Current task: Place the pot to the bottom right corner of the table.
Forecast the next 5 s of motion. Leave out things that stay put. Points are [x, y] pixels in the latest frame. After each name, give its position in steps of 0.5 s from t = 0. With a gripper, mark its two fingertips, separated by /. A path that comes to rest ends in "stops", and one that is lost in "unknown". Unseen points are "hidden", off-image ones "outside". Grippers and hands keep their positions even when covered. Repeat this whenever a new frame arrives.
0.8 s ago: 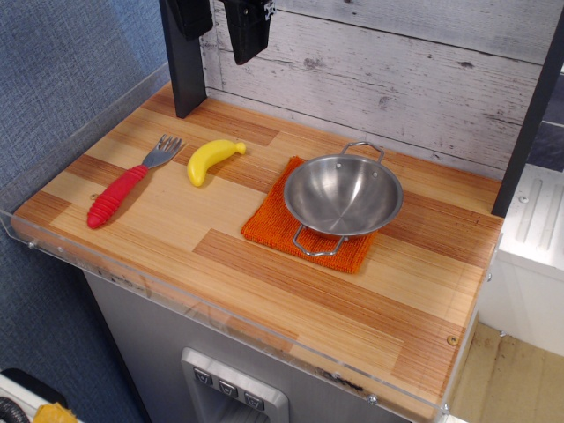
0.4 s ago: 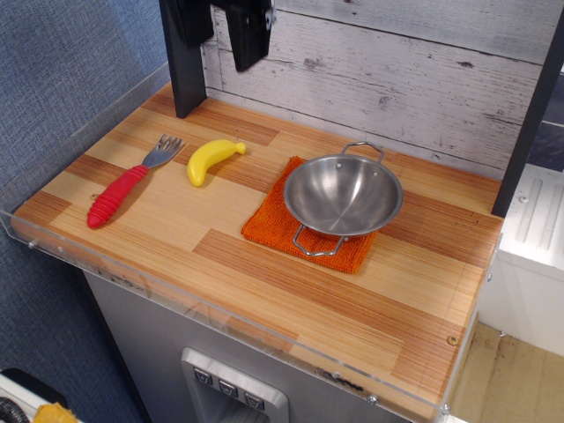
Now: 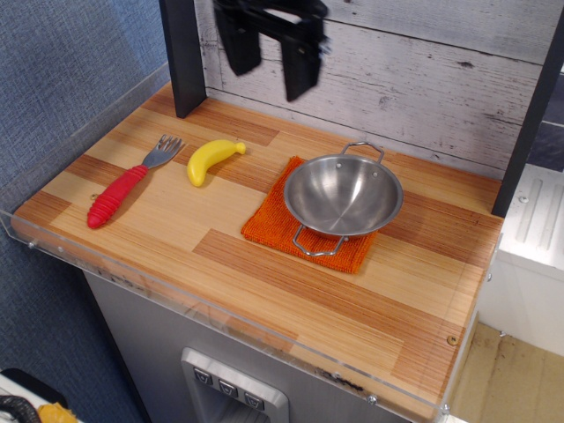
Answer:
steel pot with two handles: [343, 197] [344, 197] [345, 197] [359, 195] [339, 187] [311, 142] [329, 179] [357, 242] [379, 275] [386, 273] [365, 293]
black robot gripper: [243, 73]/[295, 99] [300, 132]/[350, 163] [356, 191]/[405, 226] [376, 229]/[411, 261] [350, 187]/[369, 202] [317, 120]/[330, 129] [337, 166]/[349, 176] [369, 240]/[380, 251] [398, 301]/[410, 315] [411, 320]/[423, 336] [374, 289]/[403, 315]

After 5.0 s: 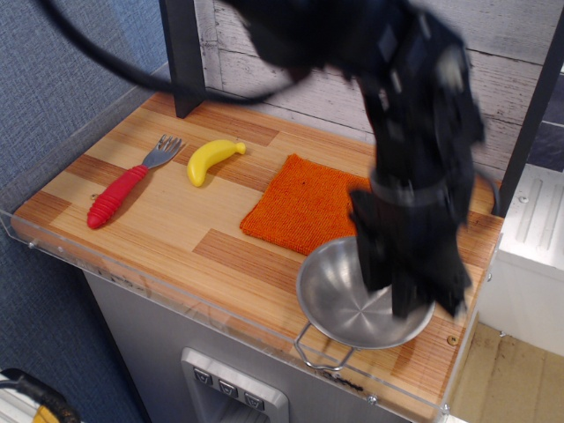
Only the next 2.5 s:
black robot gripper: [374, 289]/[403, 315] [297, 76]/[356, 103] outside [241, 11]/[288, 30] [238, 48]/[294, 72] [235, 78]/[299, 105]

